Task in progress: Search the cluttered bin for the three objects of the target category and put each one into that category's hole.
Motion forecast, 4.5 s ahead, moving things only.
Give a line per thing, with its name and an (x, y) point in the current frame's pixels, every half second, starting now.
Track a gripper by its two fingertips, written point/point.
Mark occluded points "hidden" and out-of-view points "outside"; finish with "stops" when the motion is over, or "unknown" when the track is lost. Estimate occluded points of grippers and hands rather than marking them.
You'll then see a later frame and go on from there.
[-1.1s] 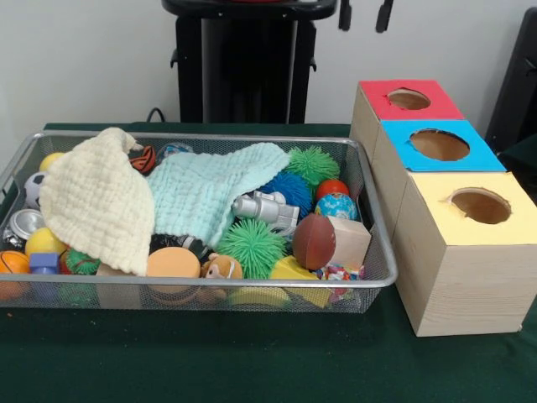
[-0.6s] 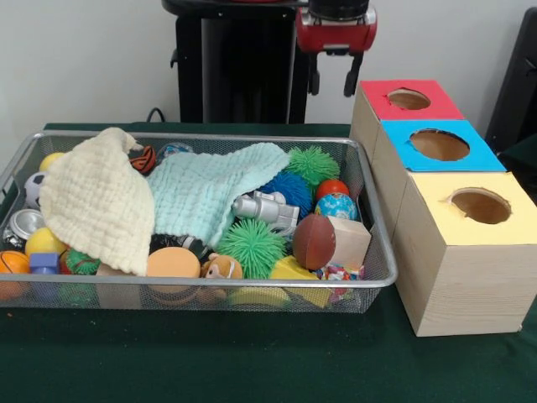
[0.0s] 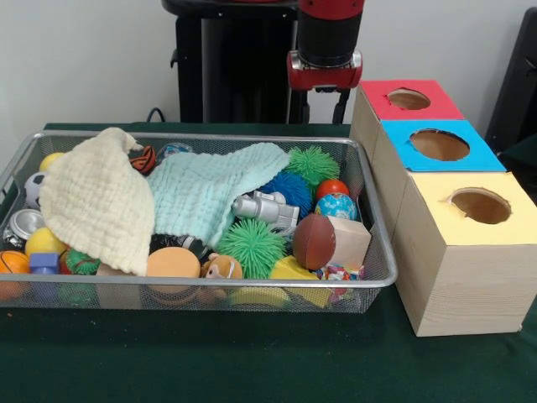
gripper: (333, 122)/(307, 124) (331, 125)/(306, 127) (331, 132)/(305, 133) (332, 137)/(306, 138) (332, 137)/(306, 138) (332, 137)/(306, 139) (332, 138)/(306, 140) (332, 137)/(306, 139) (335, 119)/(309, 120) (336, 102)/(310, 104)

